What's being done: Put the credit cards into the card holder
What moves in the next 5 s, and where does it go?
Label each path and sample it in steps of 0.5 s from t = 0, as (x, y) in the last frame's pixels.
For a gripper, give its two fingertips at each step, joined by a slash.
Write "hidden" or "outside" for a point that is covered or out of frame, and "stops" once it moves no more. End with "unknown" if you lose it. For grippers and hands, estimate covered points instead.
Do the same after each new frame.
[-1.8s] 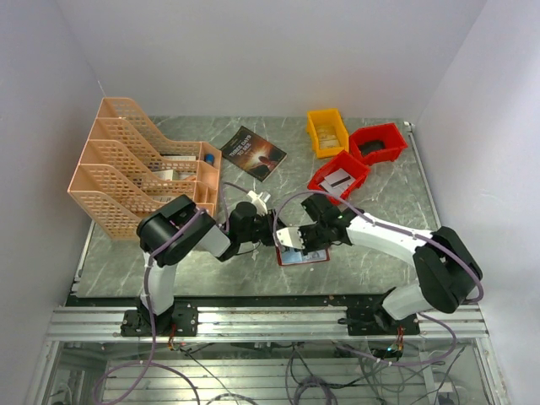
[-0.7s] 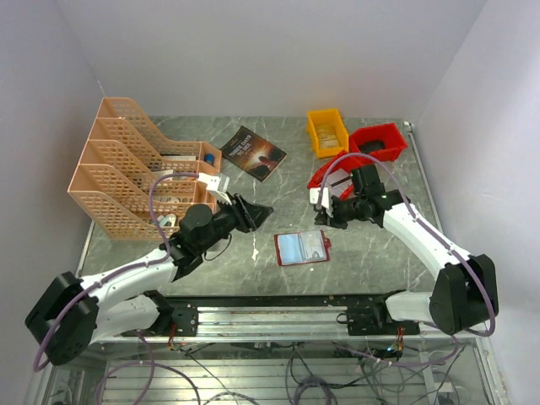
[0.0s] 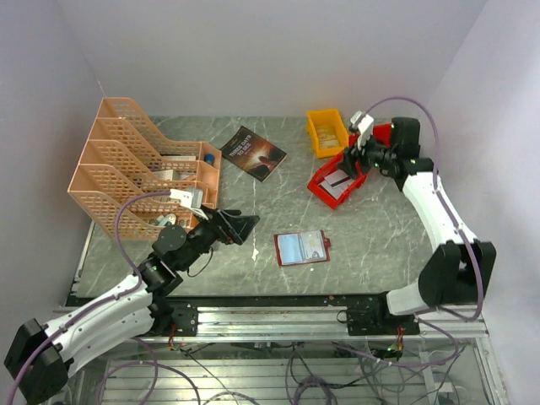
yellow bin: (327, 132) (327, 132) (327, 132) (319, 149) (295, 172) (290, 178) (290, 178) (292, 177) (291, 177) (290, 182) (288, 183)
red bin with silver cards: (338, 179) (338, 179) (338, 179) (339, 186) (341, 195) stops
gold credit card: (327, 138) (327, 138) (327, 138) hidden hidden (290, 181) (290, 181) (292, 182) (292, 182) (290, 186) (289, 188)
robot's left gripper: (240, 211)/(256, 215) (234, 217)/(252, 221) (236, 219)/(254, 222) (235, 218)/(253, 222) (234, 218)/(252, 222) (240, 222)/(257, 223) (256, 226)/(264, 225) (266, 224)/(273, 222) (275, 221)/(281, 219) (278, 215)/(284, 213) (277, 212)/(283, 210)
robot's right gripper: (336, 165)/(347, 152) (334, 138)/(342, 128) (328, 144)/(328, 143) (306, 164)/(306, 164) (277, 192)/(277, 191) (291, 170)/(294, 161) (286, 181)/(293, 167) (286, 184)/(294, 168) (285, 188)/(289, 180) (283, 192)/(285, 189) (281, 193)/(283, 191)

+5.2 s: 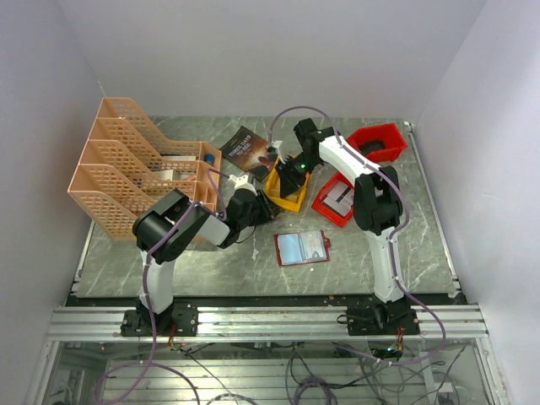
gold credit card: (289, 187) (289, 186) (289, 184) (290, 180) (292, 174) (291, 170) (294, 170) (299, 177) (300, 199) stops
robot's left gripper: (275, 211)/(281, 209) (275, 210)/(280, 208) (275, 210)/(281, 208) (275, 209)/(281, 208) (271, 212)/(278, 210) (259, 201)/(266, 201) (237, 205)/(244, 209) (237, 211)/(248, 223) (246, 221)/(254, 230) (255, 222)/(260, 223) (276, 224)/(281, 222)
robot's right gripper: (281, 197)/(282, 195) (283, 198)/(284, 196) (282, 190)/(283, 188) (283, 193)/(284, 192) (285, 181)/(285, 181) (293, 162)/(293, 161) (300, 169)/(300, 169) (306, 174)/(306, 173) (303, 200)/(303, 199) (300, 205)/(300, 205) (298, 198)/(298, 198)

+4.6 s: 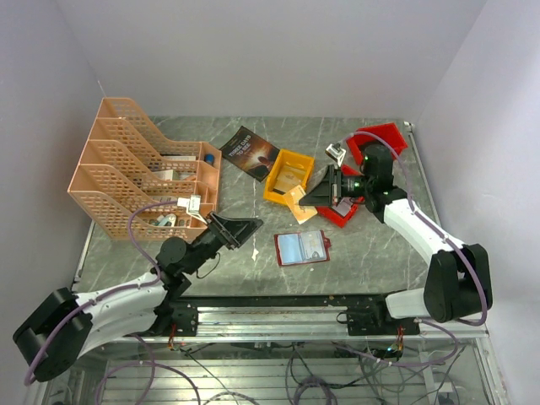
gold credit card: (300, 204) (299, 202) (299, 201) (298, 201) (297, 203) (296, 211) (299, 216) stops
robot's left gripper: (257, 220)/(261, 220) (279, 223)/(284, 221) (294, 213)/(298, 211) (303, 210)/(303, 210) (300, 214)/(300, 214) (296, 222)/(296, 222) (298, 222)/(298, 222) (291, 225)/(298, 228) (301, 228)/(301, 228) (297, 228)/(297, 228) (295, 232)/(295, 232)

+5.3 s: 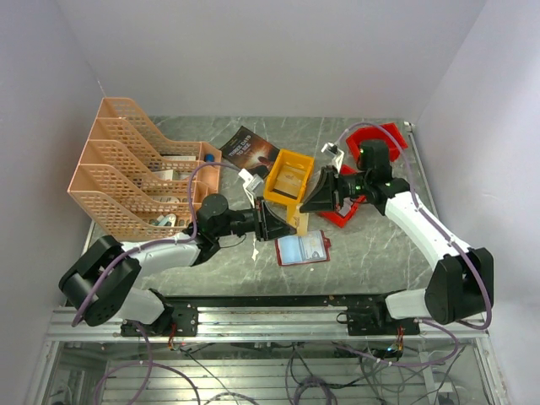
gold credit card: (297, 219) (304, 240) (307, 244) (310, 245) (309, 246) (308, 246) (307, 246) stops
robot's left gripper: (294, 229)/(295, 230) (261, 230)/(265, 232) (271, 246)/(276, 245) (280, 245)/(287, 245) (281, 252)/(285, 252) (279, 253)/(283, 253) stops
robot's right gripper: (299, 209)/(299, 209) (306, 231)/(306, 231) (309, 234)/(310, 234) (312, 234)/(312, 234) (312, 236)/(312, 236) (311, 236)/(311, 236) (308, 237)/(308, 237) (308, 238)/(308, 238) (306, 238)/(306, 238) (304, 238)/(305, 238) (301, 239)/(302, 239)

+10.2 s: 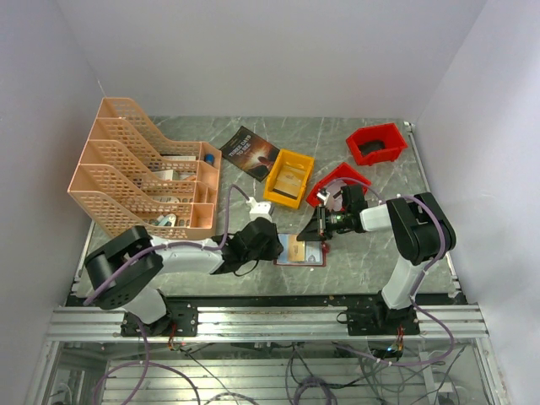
robot's left gripper: (279, 248)/(282, 248) (309, 246)/(313, 246) (307, 247)/(312, 247) (303, 245)/(308, 246) (298, 245)/(304, 245) (289, 247)/(294, 248) (271, 246)/(281, 247) (271, 245)/(276, 245) (272, 249)/(276, 249) (273, 250)/(277, 250) (278, 249)/(281, 249)
robot's right gripper: (297, 238)/(298, 238) (297, 238)/(298, 239) (297, 238)/(298, 239) (296, 237)/(298, 239) (296, 235)/(300, 237) (297, 231)/(301, 231) (300, 224)/(301, 222) (294, 234)/(295, 234) (296, 241)/(296, 240) stops

